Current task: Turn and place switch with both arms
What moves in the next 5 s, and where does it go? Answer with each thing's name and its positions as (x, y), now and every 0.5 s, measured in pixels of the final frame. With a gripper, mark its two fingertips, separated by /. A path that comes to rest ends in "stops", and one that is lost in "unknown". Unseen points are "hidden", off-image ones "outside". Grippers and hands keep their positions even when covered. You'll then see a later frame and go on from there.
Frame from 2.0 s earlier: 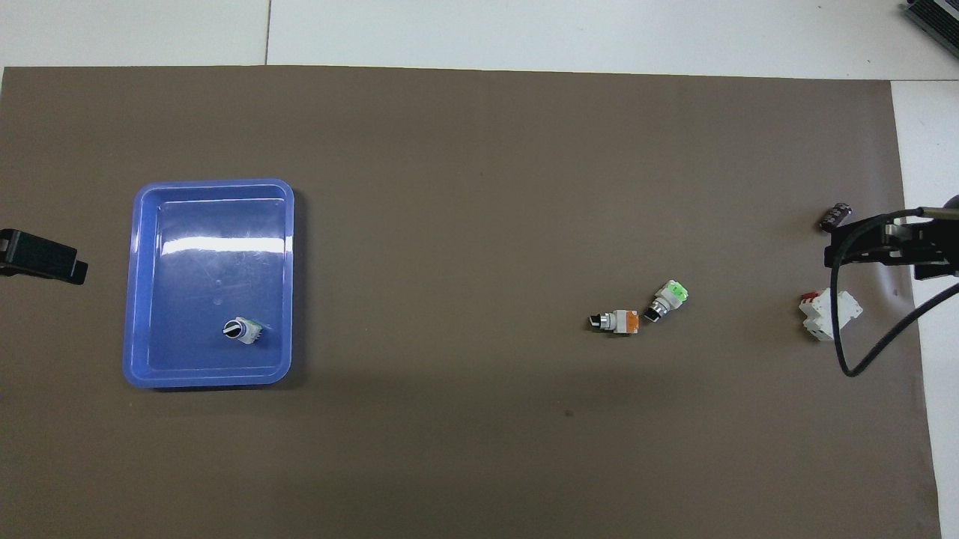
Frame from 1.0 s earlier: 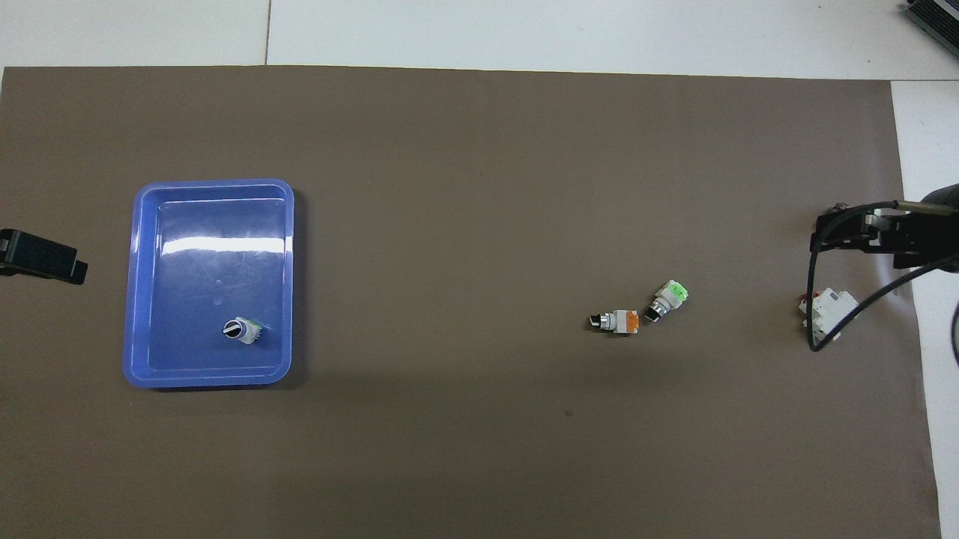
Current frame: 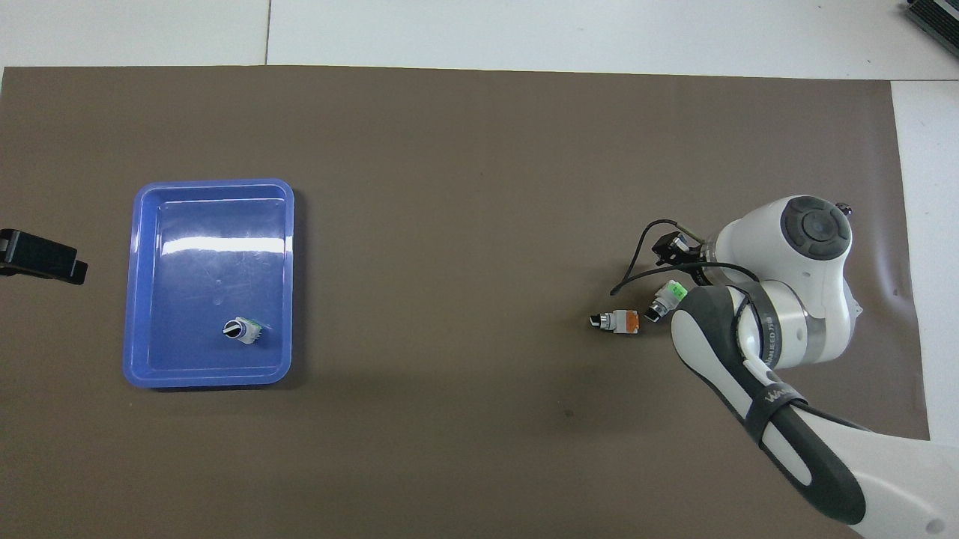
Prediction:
green and white rotary switch: (667, 299) (664, 299) (672, 282) (639, 230) (531, 175) (420, 165) (406, 169) stops
robot's left gripper: (78, 272)/outside (78, 272)/outside (78, 272)/outside (78, 272)/outside (78, 272)/outside (106, 285)/(22, 275) (186, 259)/(119, 268) (254, 203)/(207, 244) (317, 159)/(286, 212) (365, 152)/(343, 189) (380, 163)/(363, 188)
robot's right gripper: (701, 295)/(660, 261) (687, 310)/(654, 278) (675, 295)/(662, 276) (650, 246)/(644, 219) (530, 190)/(533, 158) (402, 191)/(407, 157) stops

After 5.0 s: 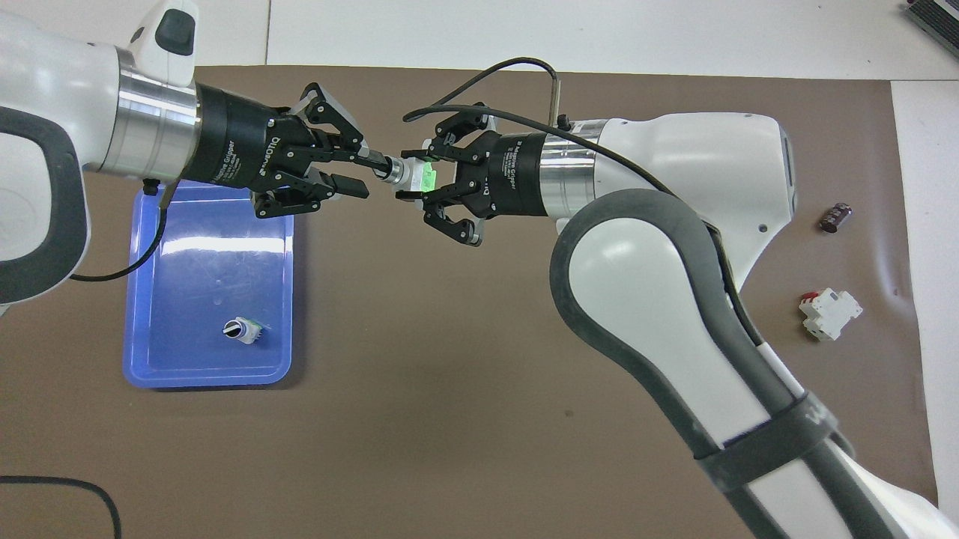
robot's left gripper: (380, 163)/(363, 188) (386, 169)/(373, 187) (385, 169)/(380, 176) (390, 162)/(385, 168) (393, 162)/(387, 166) (386, 170)/(380, 170) (376, 181)/(370, 177) (374, 181)/(369, 176) (369, 183)/(365, 176) stops

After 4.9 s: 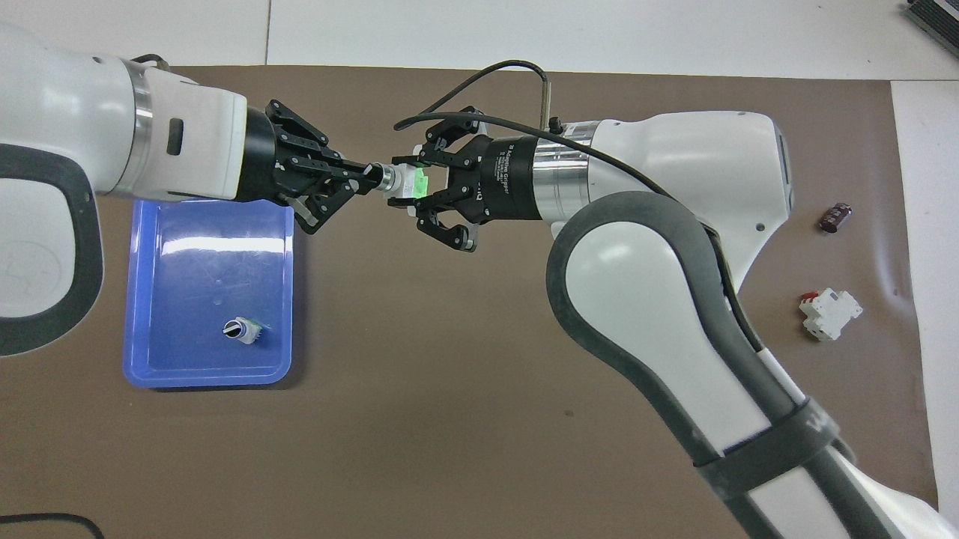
green and white rotary switch: (396, 180) (394, 181) (386, 184) (357, 197) (287, 231) (206, 269) (203, 295) (207, 307) (210, 311) stops
robot's left gripper: (366, 184)/(362, 177) (364, 185)/(361, 177) (363, 187)/(359, 179) (341, 197)/(338, 189) (268, 231)/(264, 225) (182, 272)/(177, 267) (186, 299)/(181, 295) (191, 312)/(186, 308) (201, 316)/(168, 297) (187, 302)/(127, 294) (118, 241)/(42, 234)
robot's right gripper: (392, 200)/(396, 165) (391, 201)/(394, 166) (393, 204)/(396, 164) (465, 222)/(458, 135) (586, 200)/(550, 131) (780, 207)/(718, 171) (911, 232)/(830, 217) (910, 259)/(828, 247) stops

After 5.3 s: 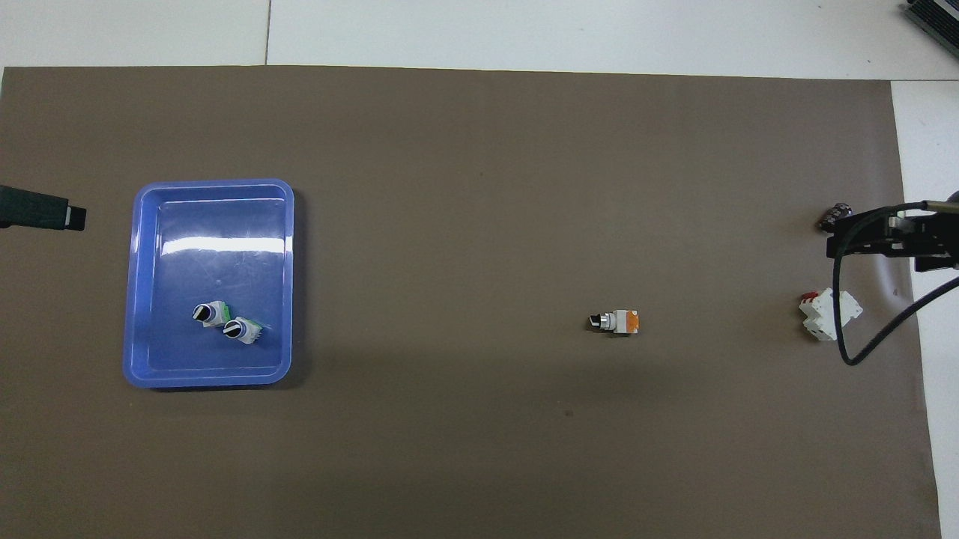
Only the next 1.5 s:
robot's left gripper: (78, 217)/outside (85, 221)/outside (79, 229)/outside (91, 243)/(2, 234)

